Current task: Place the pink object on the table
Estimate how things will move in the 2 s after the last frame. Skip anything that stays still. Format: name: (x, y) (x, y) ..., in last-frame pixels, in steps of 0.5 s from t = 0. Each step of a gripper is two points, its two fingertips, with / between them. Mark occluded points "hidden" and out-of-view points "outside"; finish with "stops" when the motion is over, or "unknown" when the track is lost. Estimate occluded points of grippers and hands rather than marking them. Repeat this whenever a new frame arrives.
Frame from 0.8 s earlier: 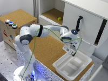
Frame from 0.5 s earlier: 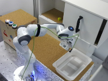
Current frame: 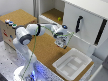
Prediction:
pinkish-red cube: (58, 45) (57, 49) (56, 51) stops
gripper: (61, 44)/(59, 43) (59, 47)/(57, 46) (59, 49)/(57, 48) (60, 49)/(56, 47) (60, 45)/(55, 42)

